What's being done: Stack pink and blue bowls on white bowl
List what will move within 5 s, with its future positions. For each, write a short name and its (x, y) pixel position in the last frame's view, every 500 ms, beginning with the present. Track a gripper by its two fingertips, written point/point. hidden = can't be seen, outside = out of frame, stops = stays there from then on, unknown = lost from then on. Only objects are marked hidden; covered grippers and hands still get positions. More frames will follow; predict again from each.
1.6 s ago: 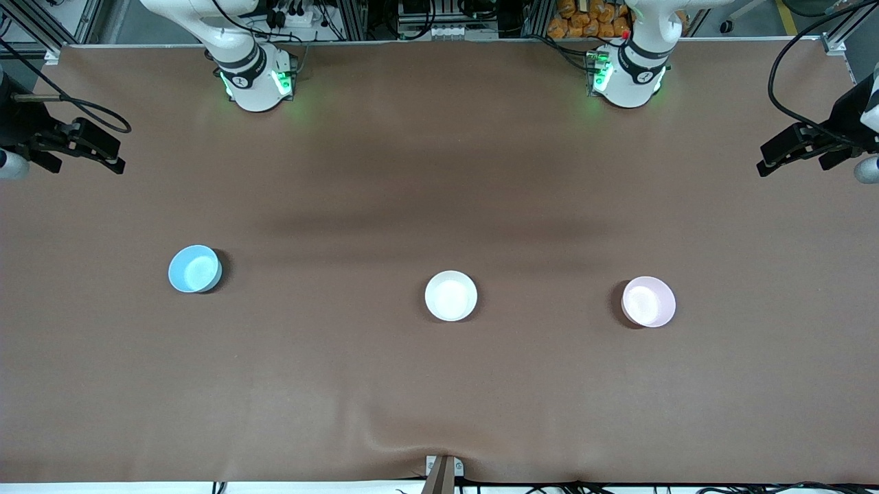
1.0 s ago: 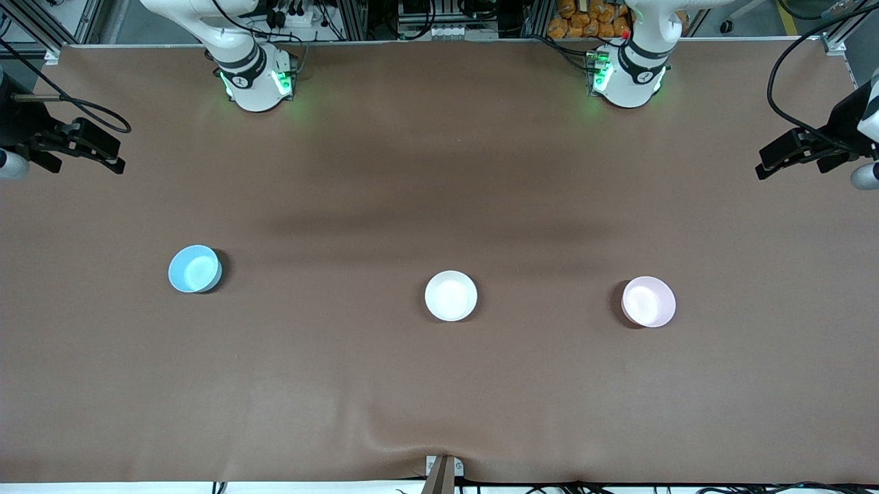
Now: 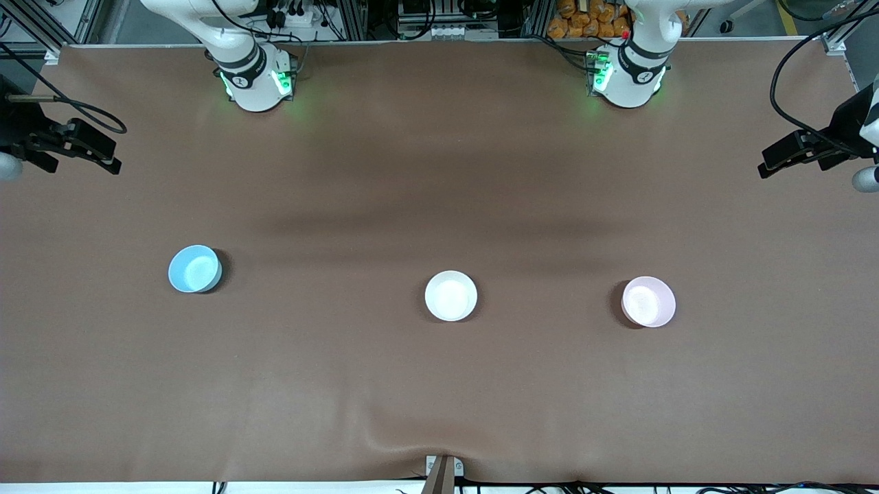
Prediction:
pink bowl: (648, 302) (648, 302) (648, 302) (648, 302) (648, 302) (648, 302) (648, 302) (649, 304) (628, 309) (571, 306) (500, 294)
robot's left gripper: (763, 174)/(817, 166) (763, 174)/(817, 166) (755, 184)/(807, 176) (736, 208)/(785, 201) (723, 248)/(768, 241) (695, 293)/(734, 286) (665, 307)/(700, 301) (664, 305)/(678, 303) (660, 309)/(661, 308) (594, 309)/(595, 309) (498, 285)/(499, 285)

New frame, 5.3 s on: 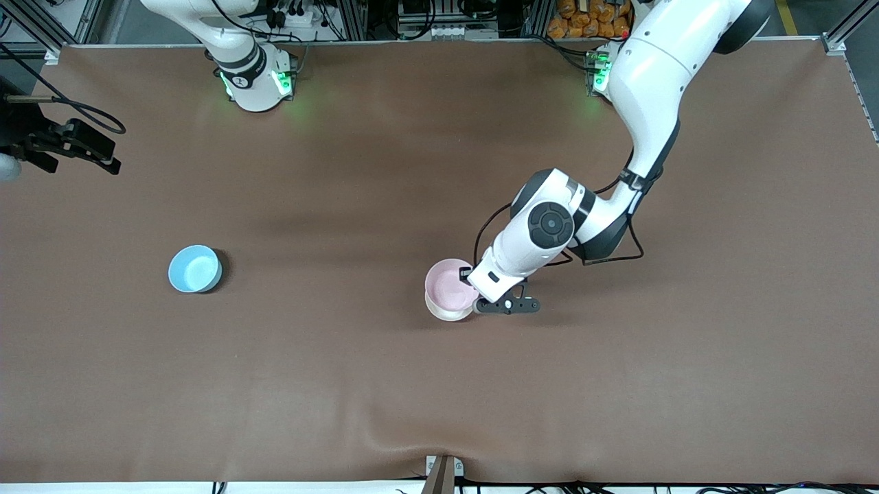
robot's left gripper: (475, 283)/(476, 284) (473, 285)/(474, 285) (462, 289)/(483, 289) (554, 307)/(596, 298) (693, 282)/(740, 270) (737, 229)/(789, 213) (731, 197)/(783, 182) (742, 194)/(793, 179) (739, 193)/(790, 179) (725, 207)/(776, 194) (735, 209)/(787, 197)
robot's right gripper: (58, 168)/(116, 169) (59, 168)/(116, 169) (59, 168)/(116, 169) (61, 172)/(118, 174) (63, 213)/(112, 216) (98, 251)/(140, 250) (126, 265)/(162, 261) (151, 266)/(169, 265) (160, 270)/(175, 269) (166, 270)/(173, 270) (169, 271)/(175, 270)

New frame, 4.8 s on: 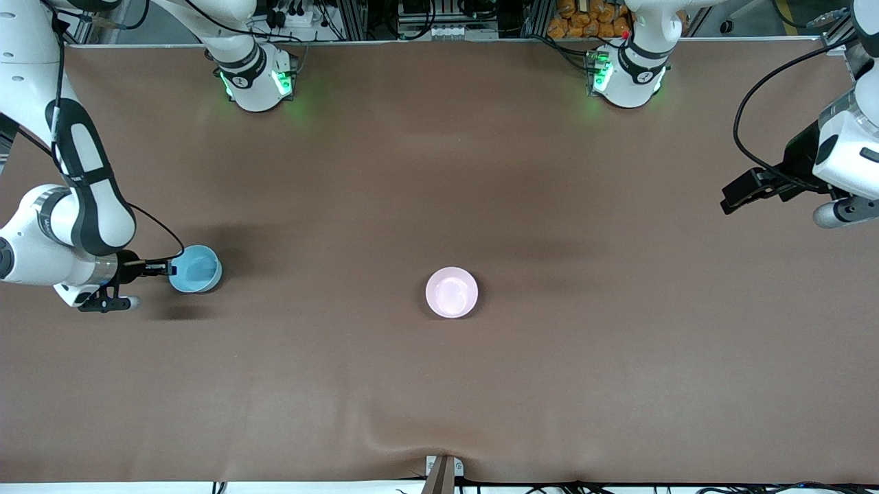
blue bowl: (195, 269) (201, 267) (224, 267) (309, 275) (404, 285) (435, 292) (447, 291) stops
robot's right gripper: (167, 271)/(174, 270) (173, 270)/(174, 270) (188, 264)/(188, 264) (291, 263)/(292, 263) (389, 266)/(389, 267) (423, 275)/(423, 275) (432, 272)/(433, 273) (433, 271)/(434, 272) (436, 273)/(437, 275) (415, 264)/(435, 283) (335, 275)/(364, 306)

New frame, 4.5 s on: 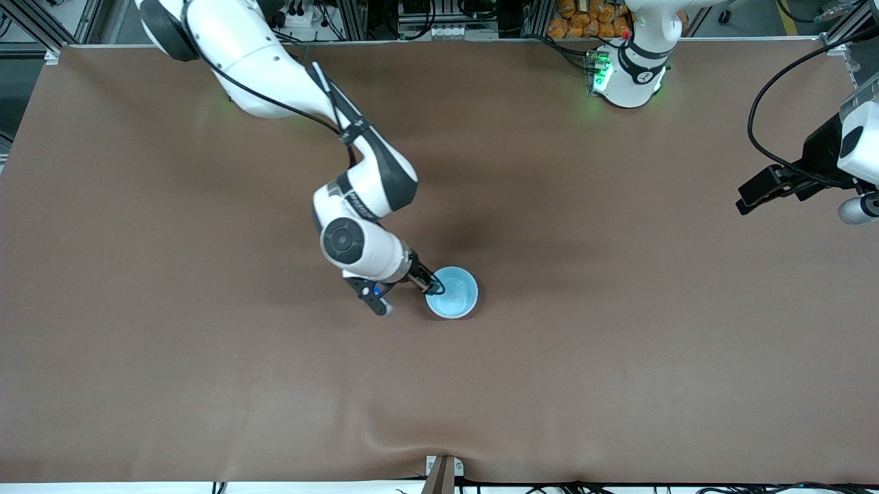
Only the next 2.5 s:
robot's right gripper: (414, 263)/(434, 283) (331, 276)/(359, 306) (195, 271)/(228, 296) (95, 213)/(143, 228) (83, 164)/(136, 172) (69, 158)/(126, 164)

